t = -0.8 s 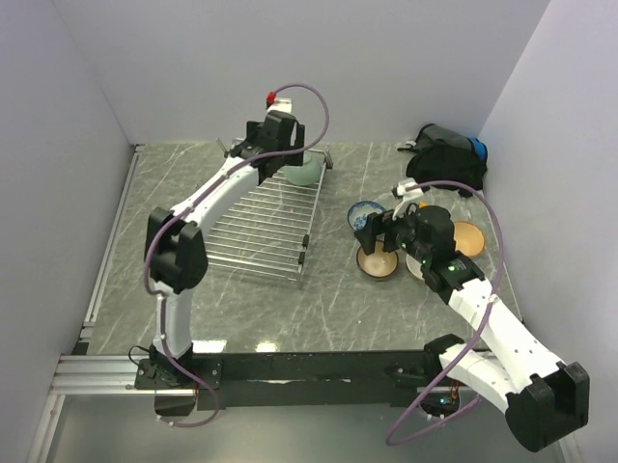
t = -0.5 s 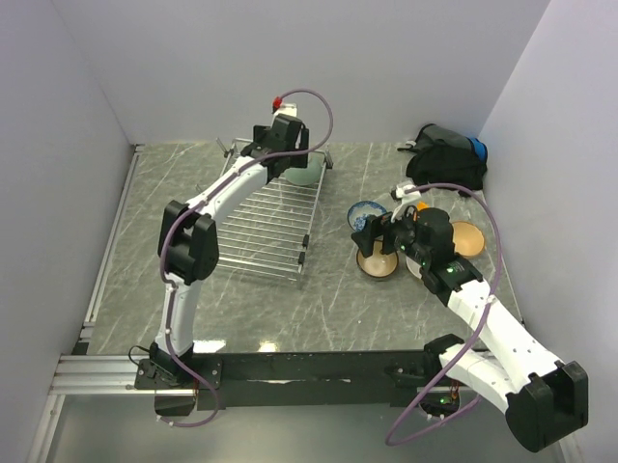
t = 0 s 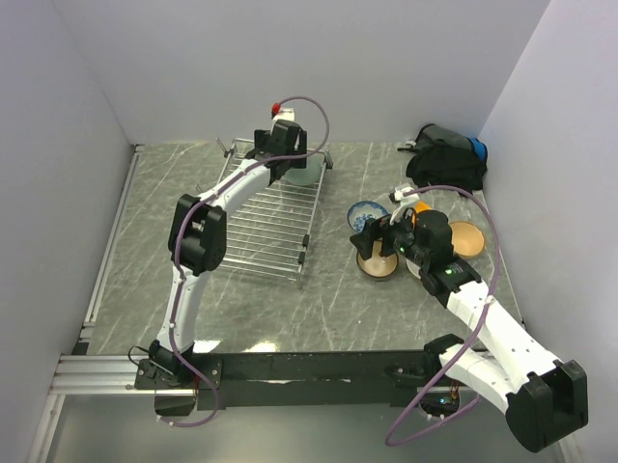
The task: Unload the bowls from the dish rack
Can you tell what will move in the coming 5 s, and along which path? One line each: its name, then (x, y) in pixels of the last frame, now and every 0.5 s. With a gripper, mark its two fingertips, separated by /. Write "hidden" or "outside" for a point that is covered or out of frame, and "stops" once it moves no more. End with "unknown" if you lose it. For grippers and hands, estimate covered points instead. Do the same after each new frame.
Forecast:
pale green bowl: (302, 170) (296, 173) (273, 187) (266, 193) hidden (260, 190) (256, 190) (252, 190) (252, 188) hidden hidden
metal wire dish rack: (262, 208) (259, 212) (246, 228) (239, 235) stops
robot's left gripper: (268, 158)/(297, 159) (260, 161)/(290, 162) (226, 185)/(257, 185) (213, 187)/(247, 189) (250, 178)/(280, 190) (260, 186)/(285, 202) (254, 186)/(276, 203) (255, 187)/(271, 201) (253, 184)/(272, 197) (248, 178)/(271, 187) (246, 177)/(272, 183)
robot's right gripper: (351, 237)/(377, 225) (351, 237)/(377, 225) (349, 239)/(375, 226) (348, 241)/(373, 227) (347, 241)/(372, 228) (347, 242)/(372, 228) (347, 242)/(372, 228) (346, 242)/(371, 229) (342, 243)/(366, 228) (314, 240)/(333, 224) (277, 229)/(293, 213)

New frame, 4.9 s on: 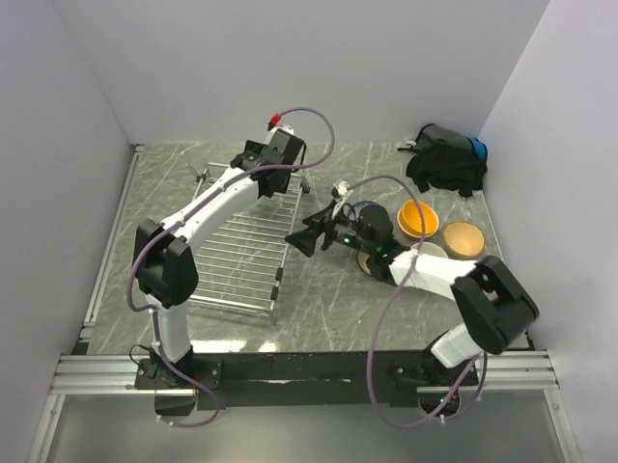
pale green bowl: hidden hidden (261, 193) (268, 196) (283, 201) hidden hidden (335, 250) stops
robot's left gripper: (246, 176)/(271, 183) (251, 178)/(278, 183) (254, 174)/(282, 175) (260, 167)/(280, 166) (211, 164)/(251, 160) (180, 205)/(219, 200) (165, 204)/(205, 193) (160, 202)/(199, 191) (162, 202)/(201, 192) (154, 214)/(194, 207) (105, 249)/(143, 238)
robot's right gripper: (286, 236)/(302, 220) (262, 213)/(278, 199) (254, 206)/(267, 194) (257, 210)/(258, 210) (279, 217)/(280, 216) (325, 258)/(327, 257) (329, 261)/(330, 260) (331, 267)/(335, 259) (318, 271)/(335, 241) (386, 224)/(421, 220) (455, 233)/(490, 245)

